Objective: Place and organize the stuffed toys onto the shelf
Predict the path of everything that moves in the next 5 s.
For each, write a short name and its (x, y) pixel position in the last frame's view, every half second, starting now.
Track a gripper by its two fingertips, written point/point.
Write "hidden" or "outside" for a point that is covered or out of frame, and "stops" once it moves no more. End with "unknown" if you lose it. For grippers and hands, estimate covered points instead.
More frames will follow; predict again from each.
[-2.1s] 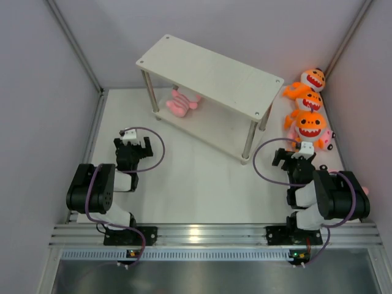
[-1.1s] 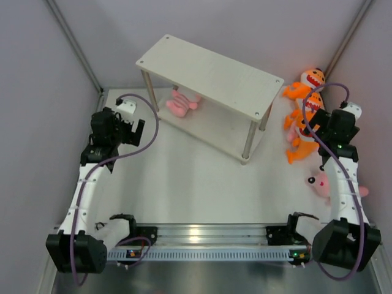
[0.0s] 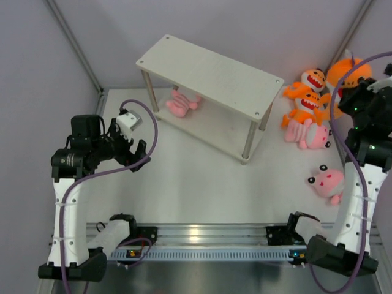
orange shark plush: (344, 86) (320, 59) (266, 69) (251, 74) (246, 73) stops
orange shark plush: (304, 110) (304, 110) (304, 110) (304, 110) (304, 110) (304, 110) (304, 110) (304, 109) (310, 100) (340, 39) (280, 26)
robot's left gripper: (134, 143)/(150, 158) (133, 143)/(150, 158) (133, 143)/(150, 158) (133, 144)/(150, 159) (133, 144)/(150, 160) (132, 144)/(149, 160) (129, 146)/(146, 160) (127, 146)/(145, 159) stops
robot's right gripper: (347, 90)/(348, 91) (327, 67)/(327, 67) (264, 70)/(264, 70) (258, 72)/(264, 79) (259, 66)/(269, 75) (313, 53)/(324, 64) (317, 95)/(330, 106) (303, 104)/(314, 111) (312, 107)/(312, 107) (372, 33)/(373, 33) (251, 3)/(251, 3)

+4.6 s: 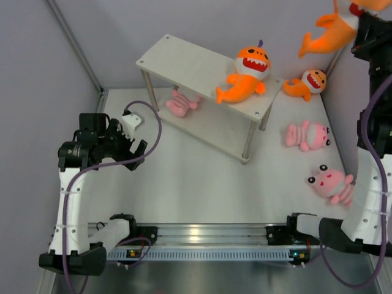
orange shark plush: (344, 18) (257, 29) (203, 42) (202, 53) (201, 60) (201, 63) stops
orange shark plush: (306, 85) (306, 85) (306, 85) (306, 85) (306, 85) (306, 85) (306, 85) (306, 84) (304, 83) (328, 53) (332, 33)
robot's left gripper: (125, 145)/(144, 159) (125, 145)/(143, 160) (124, 146)/(143, 161) (125, 147)/(143, 162) (126, 150)/(144, 165) (121, 155)/(140, 166) (119, 152)/(139, 162) (124, 144)/(142, 156) (123, 139)/(140, 153) (122, 143)/(137, 157) (122, 127)/(140, 145)
robot's right gripper: (363, 13)/(363, 14) (219, 22)/(219, 22) (214, 41)/(214, 41) (210, 50)/(213, 51) (206, 51)/(215, 55) (259, 13)/(273, 16) (335, 40)/(348, 48) (312, 84)/(320, 93) (309, 85)/(311, 86) (316, 84)/(316, 84) (379, 11)/(379, 11)

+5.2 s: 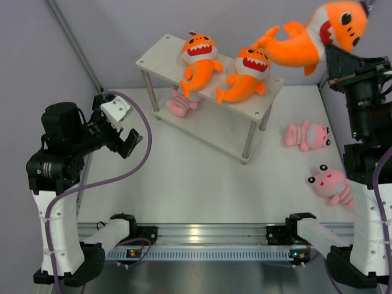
orange shark plush: (318, 38) (198, 90) (160, 87) (146, 87) (149, 62) (154, 40) (168, 43) (168, 47) stops
robot's left gripper: (121, 115)/(142, 137) (123, 113)/(143, 137) (122, 109)/(142, 136) (135, 114)/(135, 115) (134, 74)/(135, 75) (149, 58)/(150, 58) (166, 60)/(167, 60) (159, 57)/(172, 66) (137, 49)/(159, 66) (130, 101)/(151, 119) (142, 142)/(157, 161)
robot's right gripper: (329, 44)/(329, 44) (212, 90)/(213, 90) (167, 86)/(167, 86) (153, 92)/(154, 92) (198, 71)/(212, 70) (278, 73)/(296, 74) (286, 87)/(304, 90) (308, 90)/(329, 97) (320, 109)/(334, 121) (310, 127)/(321, 137) (319, 133)/(319, 133)

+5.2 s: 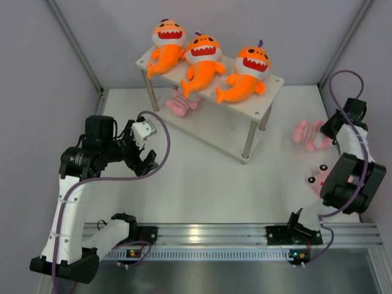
pink striped plush: (315, 135) (317, 77) (250, 82) (184, 126) (163, 145) (160, 148) (165, 146) (184, 131) (196, 121) (200, 120) (201, 121)
robot's left gripper: (145, 145)/(158, 165) (146, 146)/(158, 166) (135, 143)/(151, 164) (133, 146)/(149, 167) (137, 148)/(151, 169) (140, 145)/(153, 165) (154, 154)/(154, 155) (169, 142)/(170, 143) (189, 133)/(190, 133) (192, 130)/(196, 133) (187, 124)/(199, 133)
robot's right gripper: (324, 132)/(324, 132) (356, 52)/(357, 53) (243, 75)/(244, 75) (191, 119)/(191, 118) (170, 135)/(170, 135) (162, 138)/(163, 138) (164, 137)/(176, 131) (224, 100)/(243, 93) (233, 100)/(253, 92) (237, 101)/(257, 93) (238, 101)/(258, 94)

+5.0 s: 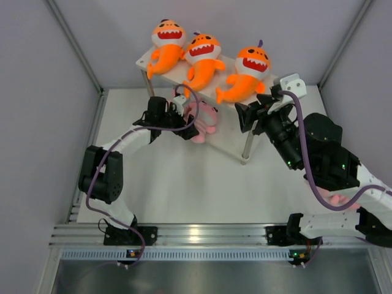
pink striped plush: (202, 121) (202, 121) (202, 121) (202, 121) (204, 117) (206, 113) stops
robot's left gripper: (187, 123)/(199, 133) (183, 125)/(195, 137) (153, 140)/(168, 155) (110, 171)/(131, 177) stops
robot's right gripper: (238, 101)/(258, 94) (239, 104)/(259, 96) (192, 142)/(203, 125) (186, 155)/(187, 154) (192, 139)/(192, 138) (191, 130)/(192, 129) (181, 130)/(185, 123) (179, 119)/(186, 108) (180, 108)/(182, 106) (176, 109)/(176, 108) (169, 115)/(175, 111)

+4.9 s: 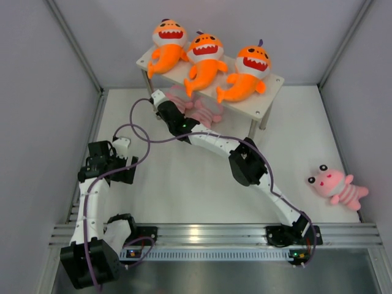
pink striped plush: (337, 187) (337, 187) (337, 187) (337, 187) (337, 187) (337, 188) (336, 186) (327, 165) (321, 97) (246, 86) (190, 102)
robot's left gripper: (112, 171)/(133, 177) (113, 171)/(133, 176) (113, 170)/(133, 175) (113, 169)/(134, 175) (113, 169)/(134, 175) (116, 168)/(136, 175) (117, 169)/(137, 175) (121, 161)/(140, 170) (119, 149)/(139, 159) (119, 150)/(140, 160) (121, 151)/(141, 163)
robot's right gripper: (172, 113)/(172, 112) (168, 120)/(179, 109) (176, 159)/(185, 140) (225, 182)/(238, 167) (271, 166)/(293, 167) (319, 156)/(336, 174) (322, 169)/(334, 184) (325, 159)/(325, 159) (324, 94)/(324, 94) (243, 89)/(244, 89) (178, 114)/(179, 114)

